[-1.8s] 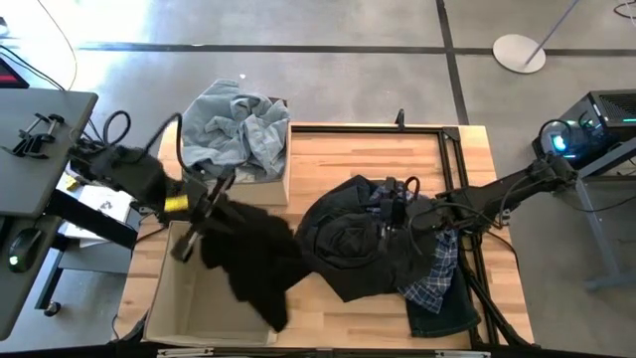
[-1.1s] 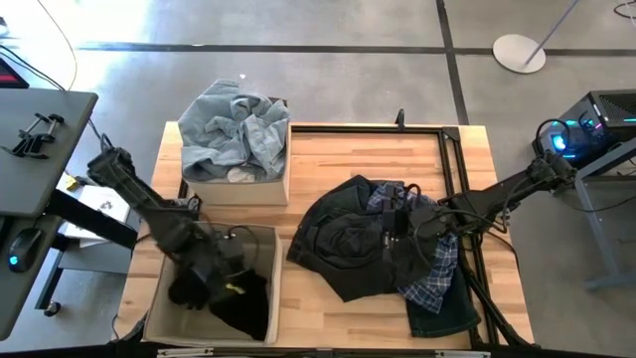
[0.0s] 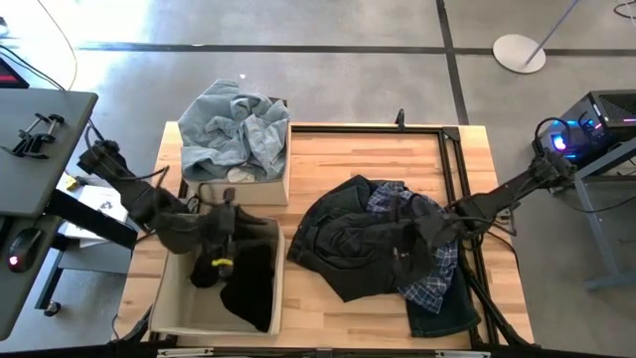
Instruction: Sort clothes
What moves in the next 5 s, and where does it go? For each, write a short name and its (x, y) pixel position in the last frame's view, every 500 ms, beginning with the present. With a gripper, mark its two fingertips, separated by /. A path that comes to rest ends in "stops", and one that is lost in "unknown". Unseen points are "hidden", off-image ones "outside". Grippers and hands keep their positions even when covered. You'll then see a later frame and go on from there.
dark gray garment: (366, 255) (366, 255) (366, 255) (349, 228) (345, 219) (349, 222) (351, 227) (352, 232) (355, 232) (329, 244) (283, 262)
robot's left gripper: (267, 226)/(267, 242) (295, 212)/(300, 227) (298, 204)/(303, 218) (310, 222)/(312, 236) (341, 212)/(342, 228) (348, 209)/(344, 230) (355, 209)/(353, 229) (354, 224)/(353, 230) (353, 227)/(353, 227) (353, 219)/(353, 220) (282, 234)/(282, 235)
robot's right gripper: (362, 239)/(361, 224) (372, 254)/(370, 239) (366, 252)/(365, 249) (351, 195)/(352, 194) (349, 205)/(349, 204) (346, 212)/(346, 212) (339, 220)/(339, 220) (339, 221)/(340, 219) (348, 226)/(351, 209) (388, 235)/(388, 214) (377, 240)/(380, 222)

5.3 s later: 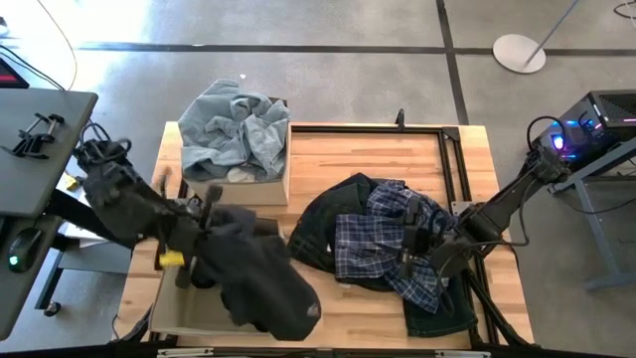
black garment: (237, 274) (237, 274) (238, 274) (238, 274) (238, 274) (238, 275) (239, 273) (239, 267) (240, 261) stops
dark gray garment: (256, 272) (248, 268) (243, 265) (245, 265) (246, 264) (241, 265) (231, 267) (231, 262) (231, 257) stops
beige fabric bin: (219, 275) (219, 275) (219, 273) (220, 270) (221, 268) (221, 268) (221, 266) (222, 261) (222, 255) stops
robot's left gripper: (250, 247)/(250, 248) (225, 226)/(225, 227) (224, 241)/(224, 242) (224, 233)/(228, 239) (236, 226)/(238, 238) (259, 274)/(256, 288) (232, 244)/(236, 254) (215, 221)/(221, 232) (238, 213)/(245, 224) (242, 212)/(251, 230) (244, 187)/(255, 209)
robot's right gripper: (375, 241)/(378, 223) (375, 241)/(378, 223) (374, 241)/(377, 223) (374, 241)/(377, 223) (374, 241)/(377, 223) (374, 241)/(377, 223) (374, 241)/(377, 223) (374, 241)/(377, 223) (374, 241)/(377, 223) (374, 241)/(377, 223) (381, 252)/(383, 235)

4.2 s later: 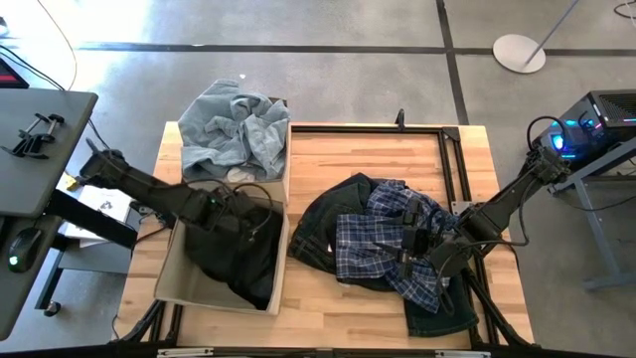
blue plaid garment: (397, 245) (397, 245) (397, 245) (396, 245) (383, 241) (364, 202) (353, 221) (352, 231) stops
dark denim jeans: (384, 252) (384, 252) (384, 252) (384, 252) (378, 250) (376, 242) stops
robot's left gripper: (242, 211)/(249, 224) (241, 214)/(249, 233) (259, 198)/(270, 221) (286, 223)/(293, 247) (283, 213)/(293, 235) (291, 201)/(301, 224) (332, 202)/(336, 227) (345, 203)/(349, 228) (345, 198)/(349, 221) (351, 218)/(350, 224) (349, 215)/(349, 216)
robot's right gripper: (374, 241)/(377, 223) (375, 248)/(377, 230) (383, 242)/(387, 226) (389, 229)/(395, 218) (373, 218)/(373, 216) (364, 179)/(365, 179) (349, 205)/(349, 205) (345, 226)/(345, 225) (345, 214)/(345, 214) (345, 215)/(345, 215) (376, 224)/(376, 207)

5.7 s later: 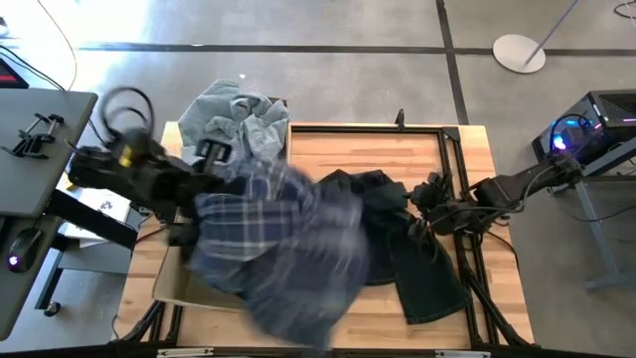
blue plaid garment: (279, 246) (241, 209) (232, 225) (231, 230) (230, 236) (230, 236) (230, 236) (227, 241) stops
robot's left gripper: (229, 212)/(229, 212) (225, 180)/(225, 180) (223, 247)/(222, 247) (246, 277)/(246, 277) (241, 263)/(242, 269) (235, 248)/(232, 256) (234, 180)/(238, 190) (238, 218)/(240, 225) (245, 209)/(247, 216) (268, 202)/(271, 210) (317, 200)/(318, 209)
robot's right gripper: (396, 213)/(402, 197) (394, 218)/(400, 202) (392, 218)/(397, 202) (387, 220)/(391, 203) (387, 220)/(391, 203) (387, 220)/(391, 203) (386, 220)/(390, 203) (385, 220)/(389, 203) (385, 221)/(389, 204) (373, 234)/(375, 217) (365, 214)/(370, 196)

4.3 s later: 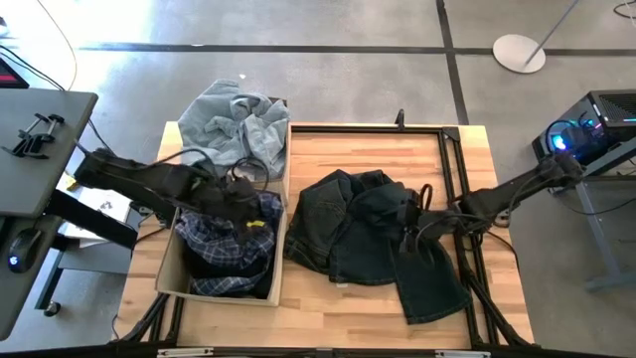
dark denim jeans: (376, 240) (376, 240) (376, 240) (377, 240) (376, 237) (372, 228) (370, 225) (343, 179) (331, 171) (331, 188) (332, 203)
robot's left gripper: (253, 210)/(256, 217) (297, 202)/(299, 211) (345, 192)/(346, 200) (352, 209)/(351, 217) (351, 210)/(351, 217) (354, 204)/(354, 211) (350, 187)/(350, 195) (303, 188)/(304, 199) (303, 187)/(304, 200) (318, 145)/(321, 175) (347, 178)/(342, 204)
robot's right gripper: (380, 232)/(382, 215) (368, 221)/(372, 206) (382, 197)/(394, 181) (385, 223)/(396, 215) (374, 219)/(382, 213) (355, 222)/(361, 212) (358, 212)/(360, 210) (346, 173)/(347, 169) (341, 179)/(341, 173) (337, 188)/(337, 181) (338, 198)/(338, 192)

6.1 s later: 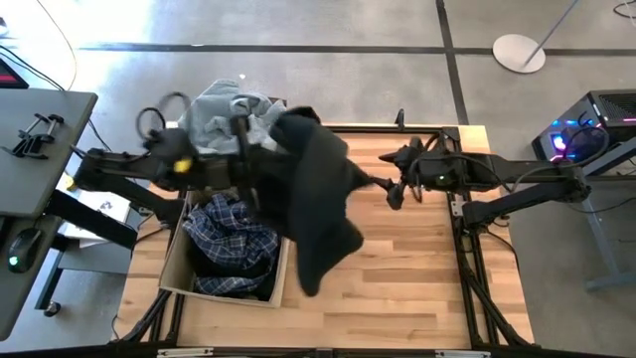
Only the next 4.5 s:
dark denim jeans: (308, 196) (256, 225) (237, 222) (237, 248) (237, 246) stops
robot's left gripper: (292, 160)/(292, 161) (217, 166)/(217, 167) (223, 173)/(224, 174) (246, 253)/(247, 254) (256, 243)/(257, 249) (239, 242)/(238, 253) (250, 219)/(244, 235) (265, 228)/(259, 245) (304, 210)/(303, 225) (248, 206)/(251, 212)
robot's right gripper: (370, 177)/(379, 158) (374, 184)/(384, 166) (375, 196)/(384, 177) (373, 197)/(382, 178) (371, 199)/(381, 179) (371, 199)/(381, 179) (371, 199)/(381, 179) (371, 199)/(381, 179) (367, 199)/(377, 180) (366, 200)/(376, 181)

